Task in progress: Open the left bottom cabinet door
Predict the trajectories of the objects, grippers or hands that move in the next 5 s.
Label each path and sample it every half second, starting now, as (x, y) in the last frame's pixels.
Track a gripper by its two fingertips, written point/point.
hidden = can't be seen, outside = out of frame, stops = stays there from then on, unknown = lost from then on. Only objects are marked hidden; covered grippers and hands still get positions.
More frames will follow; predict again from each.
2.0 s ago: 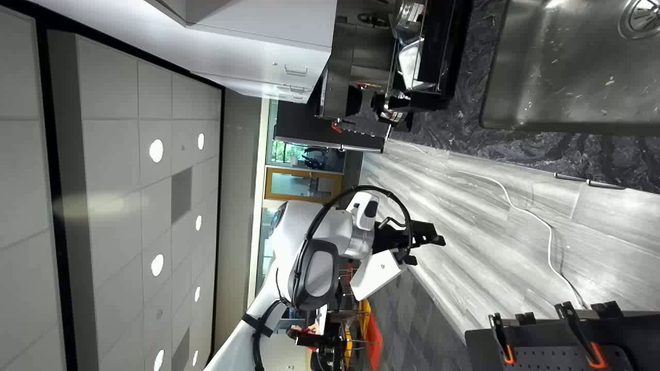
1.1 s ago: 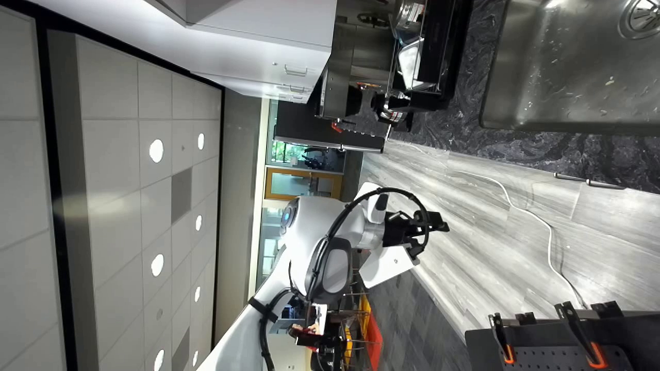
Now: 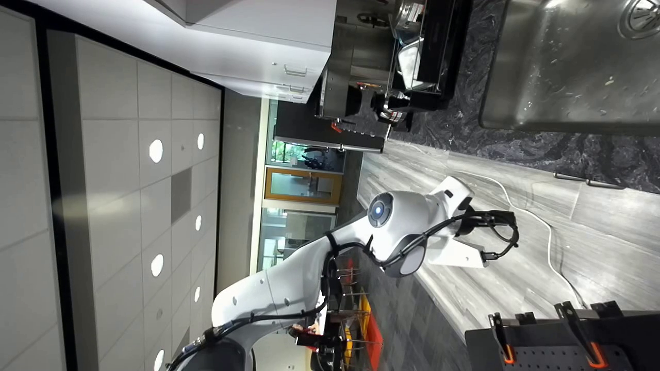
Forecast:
gripper: (514, 221)/(480, 224) (538, 223)/(503, 225) (537, 220)/(503, 222) (550, 210)/(518, 213) (557, 195)/(528, 200) (560, 184)/(531, 191) (575, 179)/(545, 185) (578, 176)/(548, 185) (575, 176)/(547, 189) stops

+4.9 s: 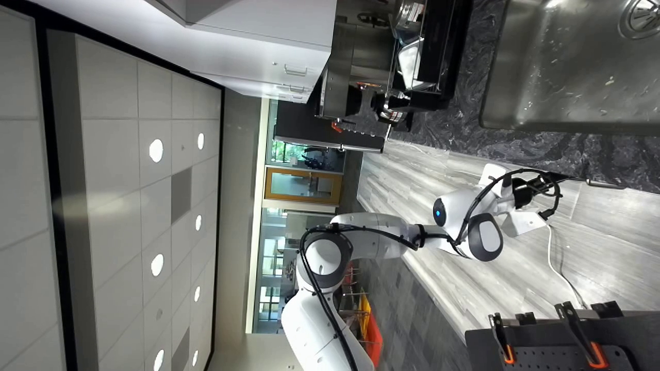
gray cabinet door with metal handle: (565, 171) (565, 171) (565, 171) (565, 171) (565, 173) (563, 179) (560, 190) (555, 199) (550, 205) (544, 210) (542, 211)
gripper: (574, 173)/(549, 187) (574, 174)/(561, 182) (573, 175)/(570, 178) (572, 176)/(569, 179) (569, 183)/(565, 185) (559, 198)/(556, 200) (541, 215)/(538, 216) (528, 229)/(526, 229) (516, 241)/(514, 241) (502, 251)/(501, 250) (472, 243)/(472, 245)

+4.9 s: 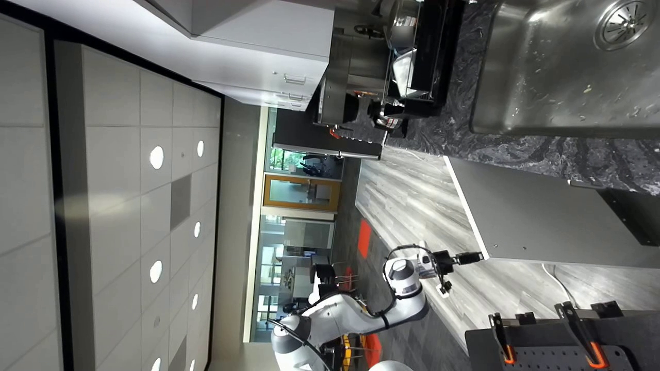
gripper: (490, 253)/(489, 253) (418, 218)/(426, 227) (421, 223)/(433, 235) (445, 223)/(454, 236) (461, 218)/(462, 233) (472, 200)/(464, 219) (480, 187)/(467, 206) (542, 189)/(528, 202) (542, 190)/(541, 191) (515, 194)/(515, 194) (497, 196)/(497, 197)

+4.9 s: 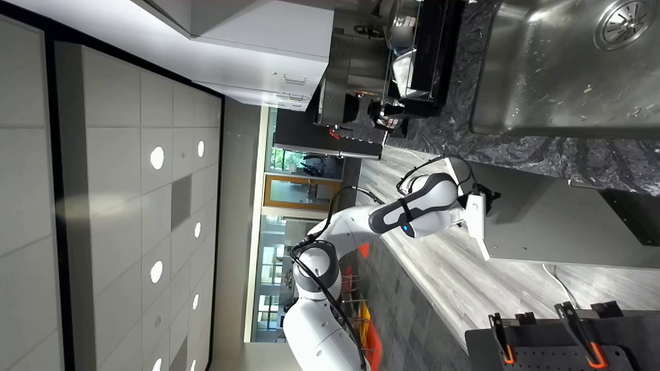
gray cabinet door with metal handle: (542, 211) (541, 213) (539, 214) (537, 214) (535, 215) (529, 216) (522, 216) stops
gripper: (498, 196)/(498, 197) (493, 196)/(493, 196) (495, 216)/(495, 216) (482, 212)/(483, 212) (481, 218)/(481, 219) (475, 224)/(476, 224) (465, 227)/(465, 228) (456, 227)/(457, 227) (462, 226)/(462, 227) (459, 228)/(459, 229) (447, 227)/(447, 227)

